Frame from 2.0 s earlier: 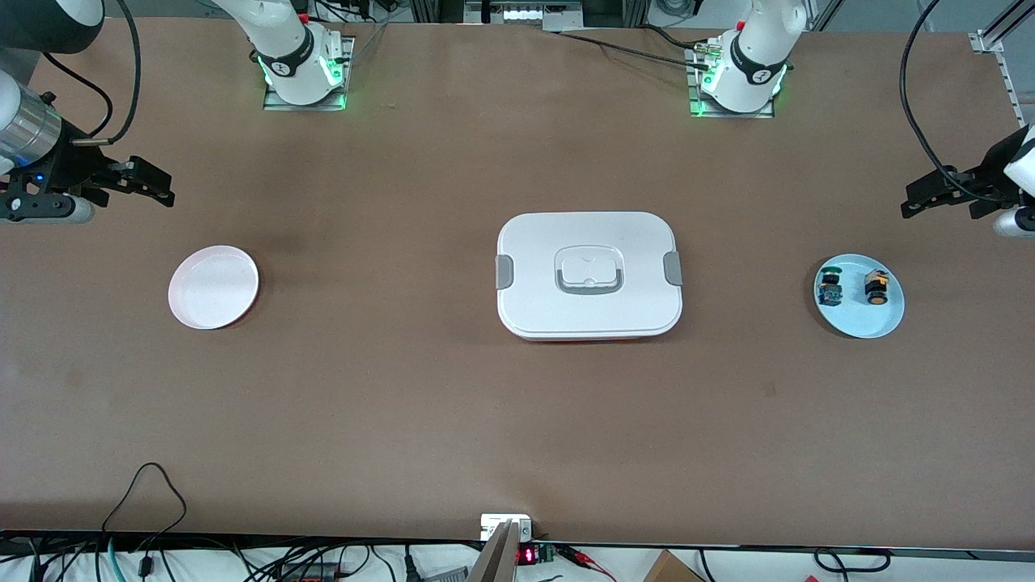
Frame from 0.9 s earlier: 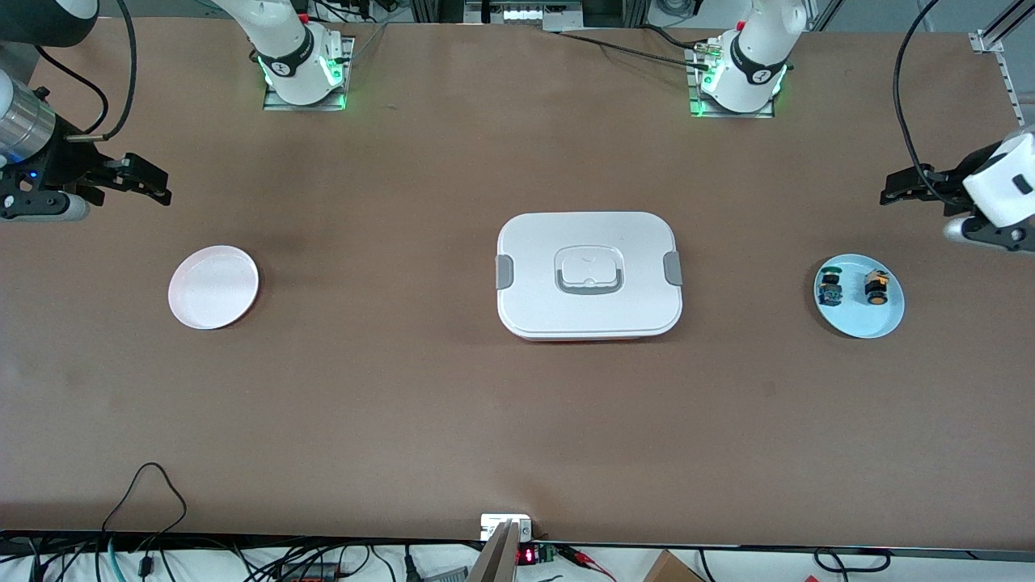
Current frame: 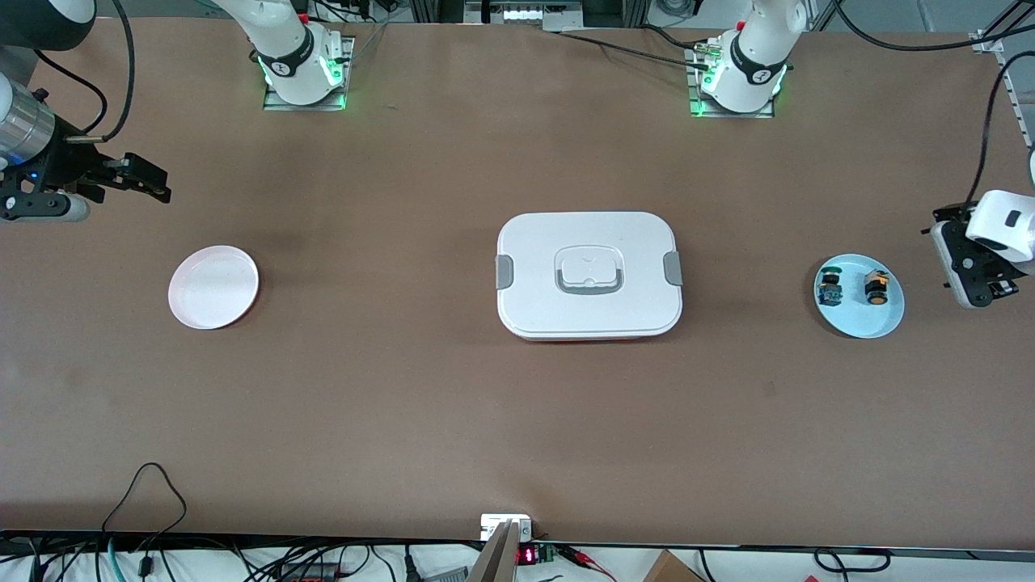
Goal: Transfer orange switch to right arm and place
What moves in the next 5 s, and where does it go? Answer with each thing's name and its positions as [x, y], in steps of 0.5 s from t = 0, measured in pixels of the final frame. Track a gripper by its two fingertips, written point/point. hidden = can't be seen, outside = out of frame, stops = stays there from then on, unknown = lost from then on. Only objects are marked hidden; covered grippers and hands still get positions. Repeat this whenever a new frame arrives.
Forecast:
robot's left gripper: [928, 233]/[948, 282] [934, 245]/[941, 293] [913, 253]/[914, 298] [904, 263]/[903, 304] [898, 268]/[896, 309] [894, 267]/[892, 306] [888, 269]/[886, 308] [886, 268]/[884, 307] [879, 270]/[878, 308] stops

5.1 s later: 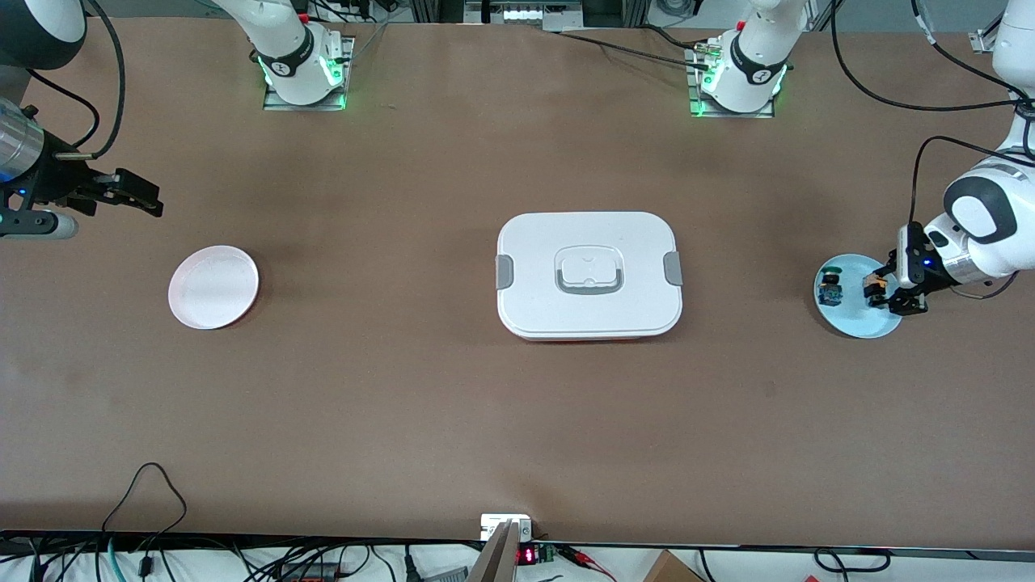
orange and black switch: [875, 291] [867, 297] [773, 282] [624, 253] [471, 223] [399, 198] stops
robot's left gripper: [877, 277]/[877, 306] [866, 284]/[867, 316] [774, 263]/[770, 302] [626, 221]/[616, 268] [467, 198]/[466, 248] [396, 175]/[404, 225] [385, 170]/[395, 220] stops
robot's right gripper: [94, 211]/[155, 213] [94, 211]/[155, 213] [135, 209]/[191, 206] [206, 183]/[234, 170] [272, 173]/[278, 159] [299, 189]/[293, 179] [335, 203]/[319, 203] [373, 189]/[359, 192] [389, 175]/[379, 180] [390, 184]/[377, 191] [398, 187]/[386, 194]

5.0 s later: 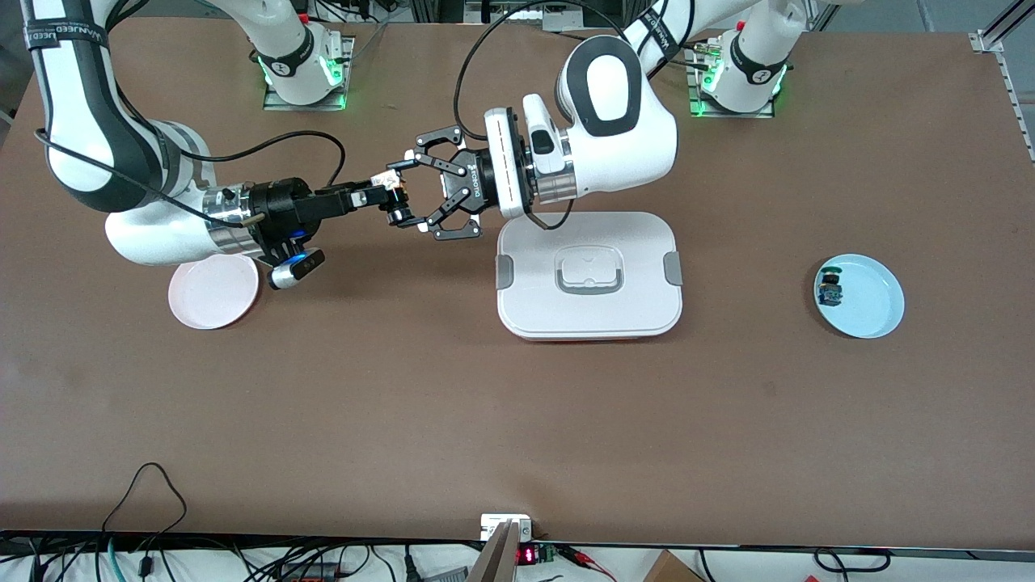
orange and black switch: [391, 197] [391, 197] [391, 197] [391, 197] [391, 198] [387, 202] [372, 207] [347, 211] [286, 207] [229, 214] [198, 248]
robot's left gripper: [388, 174]/[397, 224] [387, 174]/[397, 224] [387, 173]/[397, 224] [387, 173]/[397, 224] [386, 174]/[397, 224] [407, 187]/[425, 255] [494, 256]/[518, 327] [678, 317]/[695, 391] [840, 335]/[865, 403] [875, 324]/[900, 390] [919, 243]/[978, 298]
robot's right gripper: [398, 186]/[386, 194] [402, 186]/[397, 189] [402, 186]/[396, 189] [402, 186]/[396, 188] [401, 186]/[396, 189] [401, 187]/[396, 189] [397, 190]/[392, 192] [354, 204]/[353, 205] [289, 199]/[296, 194] [216, 213]/[228, 203] [179, 251]/[190, 238]

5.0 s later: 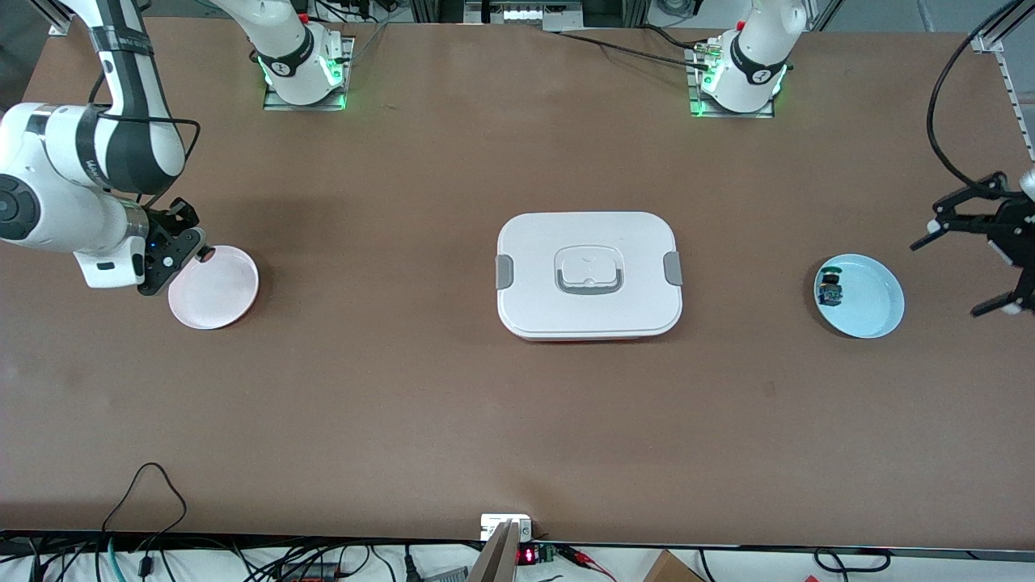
orange and black switch: [197, 246] [202, 269] [200, 278] [207, 278] [217, 280] [222, 281] stops
robot's left gripper: [915, 249]/[971, 308] [901, 217]/[973, 236] [859, 223]/[925, 227] [854, 203]/[920, 207] [878, 204]/[946, 206] [900, 214]/[969, 214] [916, 224]/[988, 225] stops
robot's right gripper: [180, 249]/[192, 235] [183, 277]/[190, 262] [179, 289]/[183, 275] [191, 288]/[195, 274] [206, 289]/[209, 275] [210, 300]/[216, 270] [197, 300]/[213, 260] [163, 302]/[197, 264] [144, 257]/[193, 245] [88, 229]/[147, 224] [71, 223]/[133, 225]

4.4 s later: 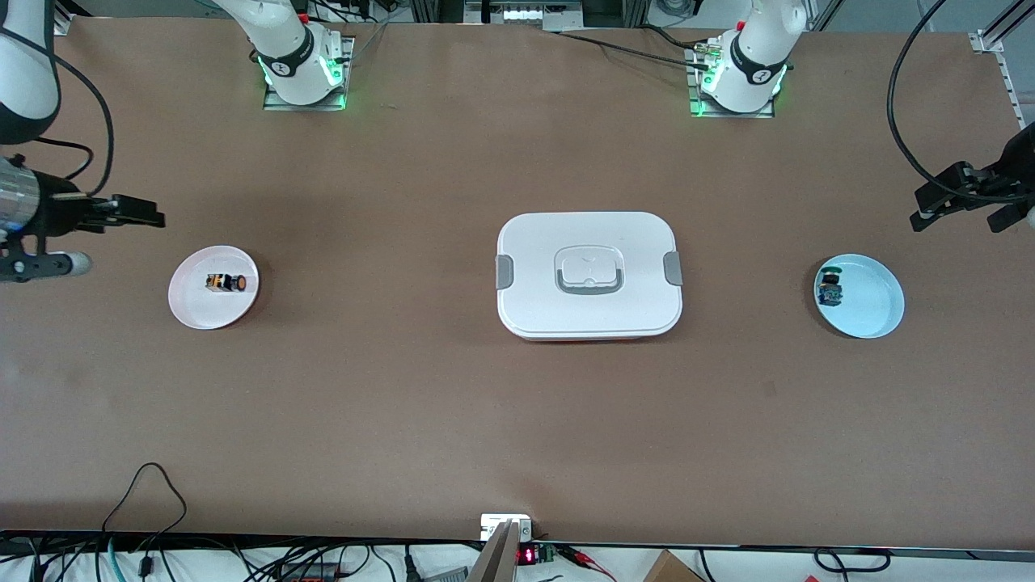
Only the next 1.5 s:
robot's right gripper: [101, 228]/[157, 223] [70, 223]/[132, 226] [78, 213]/[139, 215] [80, 205]/[141, 207]

